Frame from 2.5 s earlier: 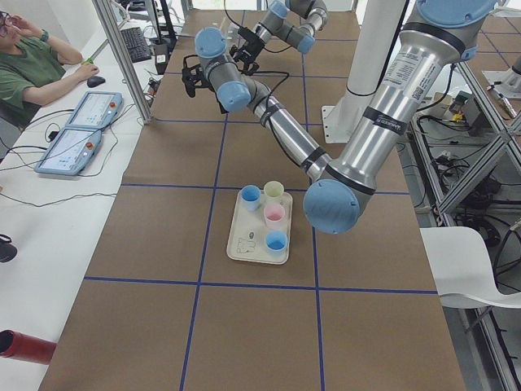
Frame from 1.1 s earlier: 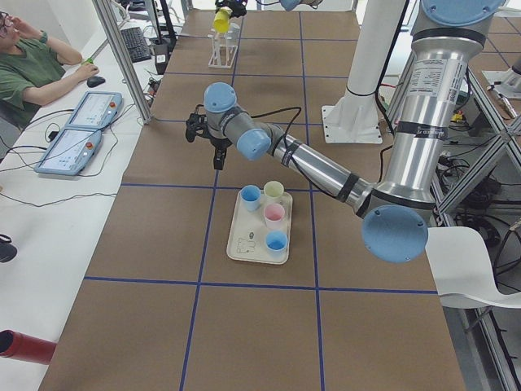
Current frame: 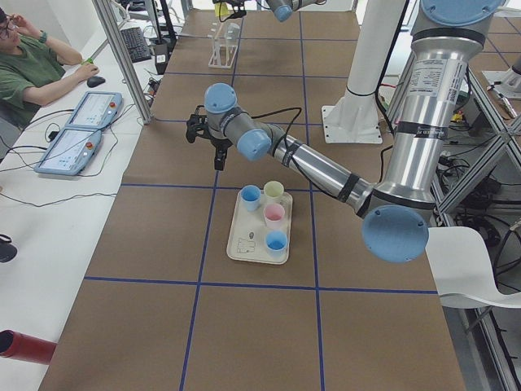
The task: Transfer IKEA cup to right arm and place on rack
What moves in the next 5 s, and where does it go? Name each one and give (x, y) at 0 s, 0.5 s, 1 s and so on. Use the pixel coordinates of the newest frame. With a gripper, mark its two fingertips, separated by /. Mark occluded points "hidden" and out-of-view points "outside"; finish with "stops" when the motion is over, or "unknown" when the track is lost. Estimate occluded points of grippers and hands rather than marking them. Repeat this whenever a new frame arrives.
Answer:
yellow cup: (221, 11) (224, 16) (226, 21) (228, 26) (228, 28) (229, 29) (229, 32) (230, 37) stops
robot's left gripper: (221, 167)/(226, 145) (221, 168)/(226, 146) (222, 170)/(227, 147) (222, 170)/(227, 147) (222, 170)/(227, 148) (222, 170)/(227, 148) (222, 170)/(227, 148) (222, 170)/(227, 147) (223, 172)/(227, 149) (220, 187)/(227, 166) (230, 196)/(237, 177)
robot's right gripper: (223, 0)/(213, 3) (226, 3)/(216, 6) (229, 8)/(220, 11) (230, 11)/(220, 15) (231, 13)/(222, 16) (231, 16)/(222, 19) (231, 16)/(221, 20) (233, 15)/(220, 21) (230, 19)/(217, 22) (235, 29)/(221, 25) (241, 40)/(227, 30)

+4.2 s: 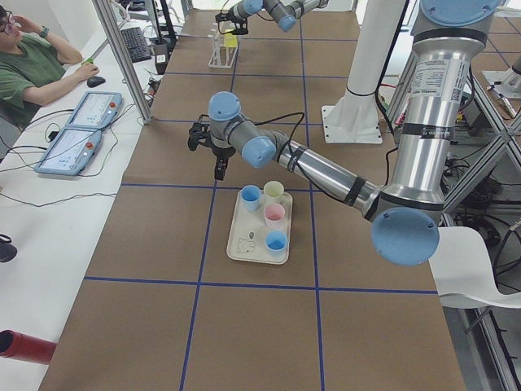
light blue cup: (251, 198) (251, 198) (251, 198) (251, 198) (251, 198) (251, 197) (252, 195) (250, 185) (242, 156) (235, 127) (228, 98)
robot's left gripper: (221, 177)/(227, 155) (224, 192)/(231, 172) (233, 199)/(241, 180) (243, 203)/(249, 185) (244, 209)/(249, 192) (246, 205)/(248, 198) (249, 199)/(249, 199) (246, 195)/(246, 195) (232, 184)/(232, 184) (230, 142)/(230, 142) (233, 106)/(233, 105)
robot's right gripper: (231, 22)/(217, 23) (238, 34)/(224, 26) (242, 45)/(229, 33) (240, 49)/(232, 38) (240, 51)/(232, 39) (241, 51)/(232, 40) (241, 51)/(232, 40) (241, 51)/(232, 40) (240, 53)/(231, 42) (236, 58)/(225, 48) (234, 63)/(221, 54)

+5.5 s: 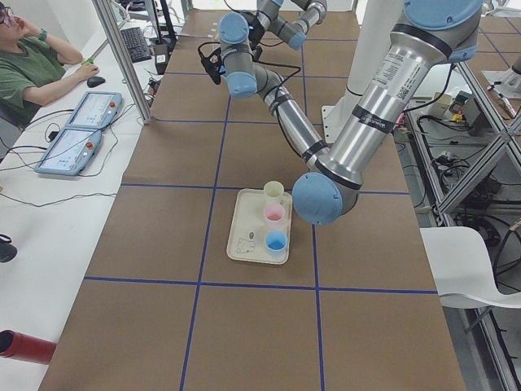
robot's left gripper: (234, 80)/(234, 79) (237, 68)/(237, 68) (244, 64)/(244, 64) (249, 62)/(249, 62) (252, 61)/(251, 61) (254, 61)/(253, 60) (254, 61)/(254, 60) (255, 61)/(254, 61) (255, 60)/(254, 60) (255, 60)/(254, 59) (258, 64)/(251, 51)
robot's right gripper: (242, 68)/(227, 60) (252, 71)/(235, 63) (256, 71)/(238, 62) stops

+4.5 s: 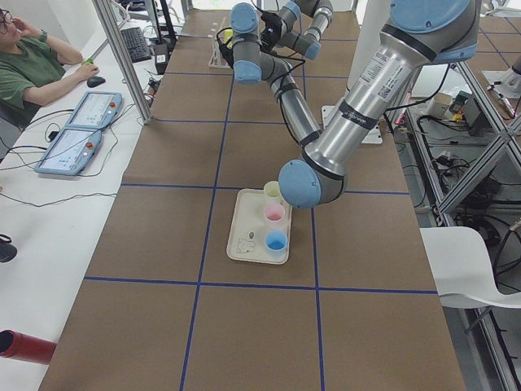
light blue cup: hidden hidden hidden hidden hidden (222, 34) (222, 27) (223, 20) (225, 23) (227, 30) (226, 31)
robot's left gripper: (255, 60)/(254, 59) (258, 64)/(251, 51) (260, 70)/(250, 49) (253, 94)/(247, 72) (247, 120)/(242, 98) (245, 124)/(242, 102) (246, 124)/(242, 102) stops
robot's right gripper: (253, 68)/(241, 61) (253, 69)/(241, 61) (252, 72)/(240, 64) (245, 68)/(234, 59) (236, 56)/(225, 48) (228, 39)/(217, 31) (221, 20)/(210, 14) (223, 11)/(212, 10) (229, 15)/(219, 17) (229, 18)/(220, 21) (227, 20)/(218, 23)

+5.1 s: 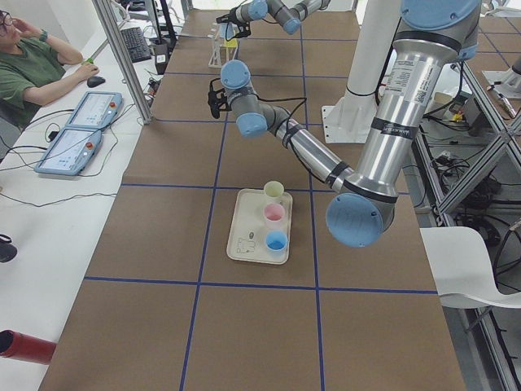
light blue cup: (226, 31) (226, 31) (226, 32) (226, 35) (228, 40) (229, 46) stops
robot's left gripper: (246, 128)/(242, 106) (246, 128)/(242, 106) (246, 128)/(242, 106) (246, 128)/(242, 106) (246, 128)/(242, 106) (246, 129)/(242, 107) (245, 130)/(241, 108) (242, 149)/(243, 128) (243, 181)/(248, 160) (251, 218)/(259, 197) (266, 247)/(274, 226)
robot's right gripper: (227, 20)/(218, 23) (225, 23)/(217, 25) (225, 24)/(216, 26) (225, 24)/(217, 26) (225, 24)/(217, 27) (228, 24)/(215, 27) (229, 27)/(216, 28) (235, 39)/(221, 33) (239, 49)/(226, 38) (240, 55)/(230, 44) (238, 58)/(230, 46)

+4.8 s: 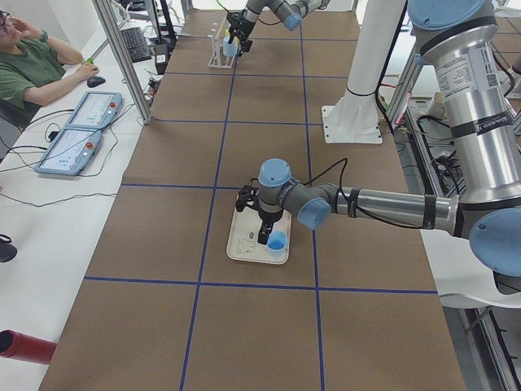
blue cup: (276, 244) (276, 244) (276, 244) (276, 244) (266, 239) (255, 234) (233, 185) (217, 147) hidden hidden hidden
robot's left gripper: (261, 236)/(269, 215) (268, 258)/(276, 236) (268, 263)/(275, 241) (270, 255)/(273, 249) (271, 249)/(271, 249) (250, 239)/(250, 238) (227, 198)/(227, 198) (222, 146)/(222, 146) (224, 107)/(224, 107) (233, 85)/(233, 85) (242, 77)/(242, 76)
robot's right gripper: (239, 57)/(230, 45) (238, 58)/(230, 47) (238, 59)/(230, 48) (239, 59)/(231, 48) (239, 60)/(231, 48) (239, 61)/(230, 50) (238, 64)/(228, 53) (232, 66)/(222, 56) (237, 68)/(225, 60) (251, 74)/(235, 67) (257, 75)/(240, 67)

